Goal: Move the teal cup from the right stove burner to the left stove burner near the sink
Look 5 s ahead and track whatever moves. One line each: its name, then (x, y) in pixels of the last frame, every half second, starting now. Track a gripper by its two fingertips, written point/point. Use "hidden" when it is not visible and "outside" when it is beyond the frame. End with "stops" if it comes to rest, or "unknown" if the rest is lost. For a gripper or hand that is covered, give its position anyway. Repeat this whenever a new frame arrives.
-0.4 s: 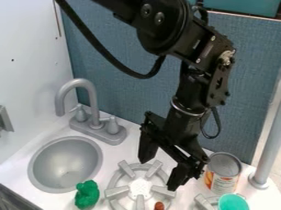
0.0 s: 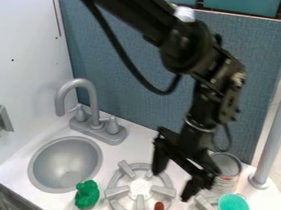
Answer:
teal plastic cup: (233, 206) (233, 206) (233, 206) (233, 206) (232, 207) (219, 190) (182, 162) (156, 159) (151, 172) (141, 173) (144, 171)
black robot gripper: (155, 174)/(184, 200) (173, 183)/(202, 204) (190, 192)/(220, 207) (205, 200)/(232, 208) (209, 204)/(221, 208) (197, 184)/(204, 188) (162, 153)/(169, 156) (139, 152)/(145, 155) (136, 164)/(142, 165) (126, 164)/(132, 165) (128, 164)/(134, 165)

